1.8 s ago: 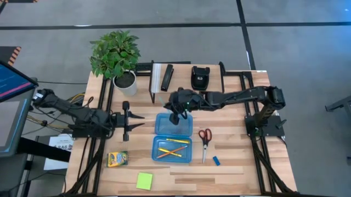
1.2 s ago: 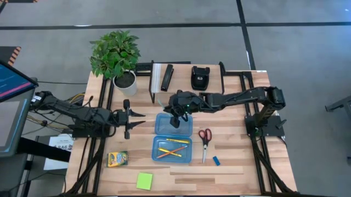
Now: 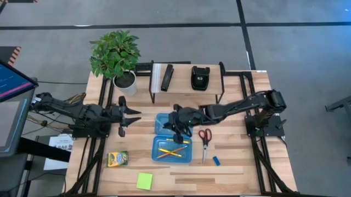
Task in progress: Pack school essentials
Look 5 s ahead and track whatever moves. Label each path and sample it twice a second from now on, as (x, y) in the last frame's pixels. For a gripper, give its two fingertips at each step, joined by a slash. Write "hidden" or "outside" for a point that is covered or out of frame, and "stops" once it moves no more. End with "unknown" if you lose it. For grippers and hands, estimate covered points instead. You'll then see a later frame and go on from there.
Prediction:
light blue pen: (171, 130) (170, 135) (170, 139) (170, 143) stops
robot's left gripper: (141, 113)/(141, 118) (139, 115)/(139, 120) (140, 122)/(139, 126) (139, 127)/(138, 131) (139, 126)/(138, 130) (136, 127)/(135, 131) (136, 125)/(134, 130) (138, 130)/(137, 134) stops
robot's right gripper: (163, 128)/(163, 127) (171, 147)/(171, 147) (173, 150)/(172, 145) (187, 151)/(189, 143) (209, 154)/(212, 149) (209, 158)/(212, 152) (208, 157)/(212, 151) (209, 157)/(214, 151) (213, 164)/(219, 158) (215, 165)/(219, 159) (215, 162)/(217, 160)

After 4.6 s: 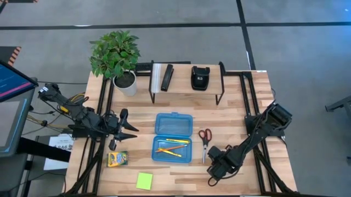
red-handled scissors: (205, 143) (205, 143) (205, 143) (205, 143) (205, 143) (205, 143) (205, 143) (204, 141) (204, 138) (206, 135) (209, 133)
robot's right gripper: (216, 164)/(219, 160) (215, 161)/(216, 160) (190, 152)/(191, 151) (178, 147)/(180, 142) (181, 149)/(185, 141) (197, 146)/(202, 139) (203, 145)/(208, 141) (201, 145)/(206, 142) (201, 143)/(207, 140) (205, 140)/(206, 139) (211, 137)/(212, 136)

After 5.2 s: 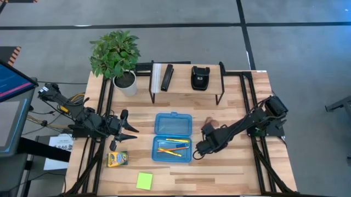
red-handled scissors: (210, 131) (210, 132) (211, 133) (212, 132) (212, 130) (218, 131) (217, 132) (212, 137) (212, 138) (212, 139) (214, 140)
robot's right gripper: (211, 136)/(211, 136) (206, 136)/(207, 135) (211, 133)/(213, 128) (209, 135)/(209, 125) (210, 133)/(211, 124) (215, 132)/(216, 128) (222, 129)/(223, 127) (203, 133)/(204, 132) (209, 139)/(211, 134) (210, 143)/(214, 135) (212, 138)/(213, 136)

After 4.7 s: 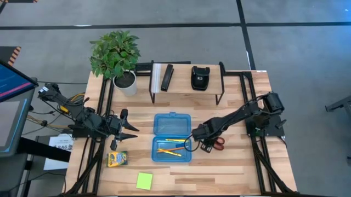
red-handled scissors: (212, 139) (216, 141) (215, 141) (215, 139) (215, 138) (214, 138) (210, 138) (206, 138) (188, 143) (170, 149) (169, 151)
robot's right gripper: (211, 142)/(214, 137) (213, 136)/(213, 136) (213, 140)/(214, 138) (216, 150)/(219, 145) (217, 149)/(221, 143) (219, 145)/(220, 144) (217, 144)/(217, 144) (212, 146)/(212, 146) (189, 145)/(189, 145) (180, 152)/(180, 152) (182, 155)/(182, 145)

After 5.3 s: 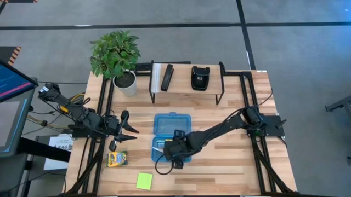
red-handled scissors: (169, 153) (171, 153) (170, 152) (170, 151) (171, 152) (172, 153) (174, 155) stops
robot's left gripper: (139, 133)/(137, 138) (139, 133)/(137, 138) (139, 133)/(137, 138) (139, 133)/(137, 138) (139, 133)/(137, 137) (138, 135)/(137, 139) (138, 144)/(136, 148) (139, 163)/(137, 168) (142, 175)/(140, 179) (139, 178)/(136, 182) (142, 179)/(140, 182)
robot's right gripper: (171, 156)/(173, 145) (163, 156)/(165, 145) (165, 159)/(166, 149) (167, 154)/(167, 149) (172, 151)/(172, 149) (169, 152)/(169, 149) (168, 158)/(168, 151) (162, 172)/(161, 165) (163, 173)/(162, 167) (164, 176)/(161, 169) (161, 178)/(157, 170)

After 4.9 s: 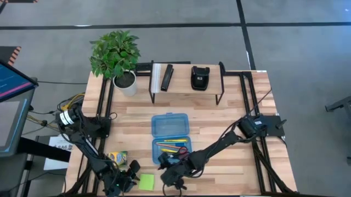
green sticky note pad: (146, 182) (150, 182) (153, 181) (154, 182) (152, 182) (151, 183) (150, 182) (150, 181) (152, 170) (157, 154) (169, 148)
robot's left gripper: (140, 179)/(138, 182) (146, 177)/(143, 181) (149, 174)/(147, 177) (150, 173)/(148, 177) (149, 173)/(148, 177) (149, 174)/(147, 177) (151, 172)/(149, 176) (152, 170)/(150, 174) (150, 168)/(149, 171) (143, 163)/(142, 166) (143, 163)/(142, 166)
robot's right gripper: (163, 178)/(158, 170) (163, 178)/(157, 171) (162, 182)/(157, 176) (162, 183)/(156, 178) (157, 183)/(155, 180) (155, 185)/(153, 182) (154, 182)/(152, 179) (152, 179)/(151, 177) (151, 176)/(151, 175) (159, 154)/(159, 154) (172, 153)/(172, 151)

